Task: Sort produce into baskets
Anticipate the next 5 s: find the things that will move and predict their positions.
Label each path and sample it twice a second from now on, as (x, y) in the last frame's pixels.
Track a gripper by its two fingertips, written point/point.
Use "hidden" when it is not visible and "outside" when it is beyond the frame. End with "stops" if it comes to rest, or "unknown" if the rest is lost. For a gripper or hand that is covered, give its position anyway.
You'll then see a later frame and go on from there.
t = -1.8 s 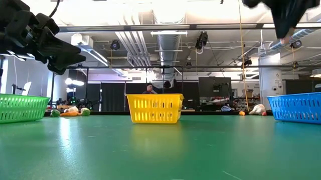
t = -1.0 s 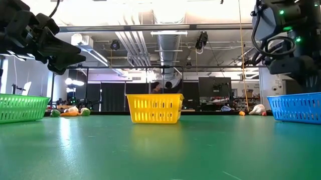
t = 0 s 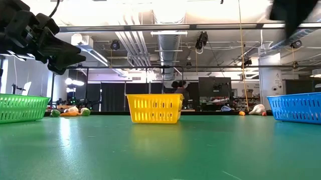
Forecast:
red chili pepper: hidden hidden hidden hidden hidden (157, 79) (155, 101) (155, 115) stops
robot's right gripper: (302, 48)/(296, 55) outside outside outside (253, 88)/(253, 88) (152, 82)/(152, 82) (152, 111)/(153, 111) (153, 104)/(159, 106) (210, 29)/(211, 38) outside outside

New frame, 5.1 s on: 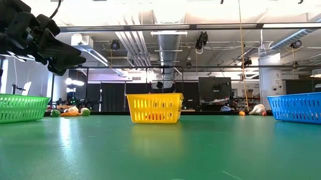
orange chili pepper: hidden hidden (307, 76) (203, 82) (142, 93) (146, 110) (148, 116) stops
robot's right gripper: outside outside (304, 87)/(303, 87) (136, 56)/(137, 57) (139, 93)/(139, 94) (147, 104)/(147, 104) (157, 110)/(159, 110) (167, 64)/(172, 65) (234, 59)/(245, 56) (237, 99)/(249, 98) (238, 115)/(248, 115)

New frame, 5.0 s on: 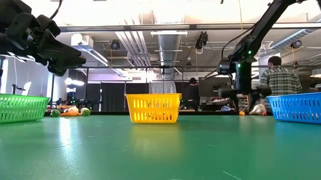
orange chili pepper: (242, 114) (241, 114) (211, 98) (181, 83) (161, 96) (160, 115) stops
robot's right gripper: (238, 115)/(248, 115) (240, 119)/(243, 119) (219, 101)/(219, 101) (174, 70)/(174, 71) (155, 105)/(155, 105) (163, 111)/(165, 110) (197, 59)/(202, 59) (248, 95)/(262, 93) (253, 104)/(268, 104) (261, 115)/(273, 115) (267, 120)/(270, 120)

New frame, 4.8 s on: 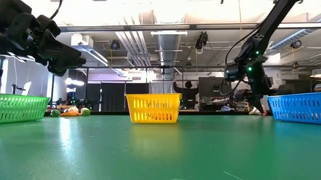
red chili pepper: (265, 114) (266, 114) (267, 114) (267, 114) (267, 114) (268, 114) (268, 114) (264, 109) (235, 84) (196, 64) (182, 84)
robot's right gripper: (265, 117)/(273, 117) (263, 120)/(263, 120) (235, 109)/(235, 109) (253, 110)/(254, 110) (258, 113)/(267, 109) (263, 118)/(278, 118) (263, 119)/(276, 121) (271, 122)/(272, 122) (238, 92)/(238, 92) (187, 55)/(188, 56) (161, 101)/(162, 100)

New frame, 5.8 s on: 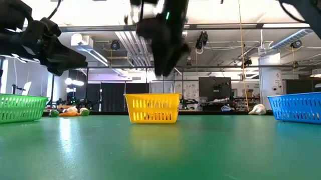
red chili pepper: hidden hidden hidden hidden hidden hidden hidden hidden (59, 81) (165, 83) (156, 114)
robot's left gripper: (87, 64)/(86, 59) (89, 59)/(89, 49) (94, 16)/outside outside outside outside outside outside (108, 72)/(108, 72) (166, 90)/(166, 90) (159, 115)/(160, 116)
robot's right gripper: (159, 81)/(165, 81) (192, 29)/(196, 32) (200, 31)/(206, 31) (218, 9)/(220, 12) outside/(231, 0) (228, 2)/(227, 5) (224, 9)/(223, 11) (228, 9)/(227, 12) outside outside outside

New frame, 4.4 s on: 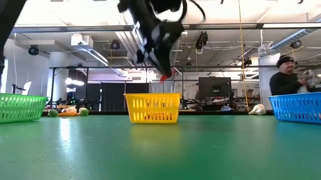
red chili pepper: (167, 75) (156, 113) (156, 116) stops
orange chili pepper: hidden hidden hidden hidden hidden hidden hidden hidden hidden (107, 71) (144, 90)
robot's left gripper: (169, 77)/(169, 77) (159, 114)/(160, 115) (146, 75)/(148, 74) outside outside outside outside outside (24, 96)/(24, 96) (84, 63)/(84, 63) (143, 75)/(143, 75)

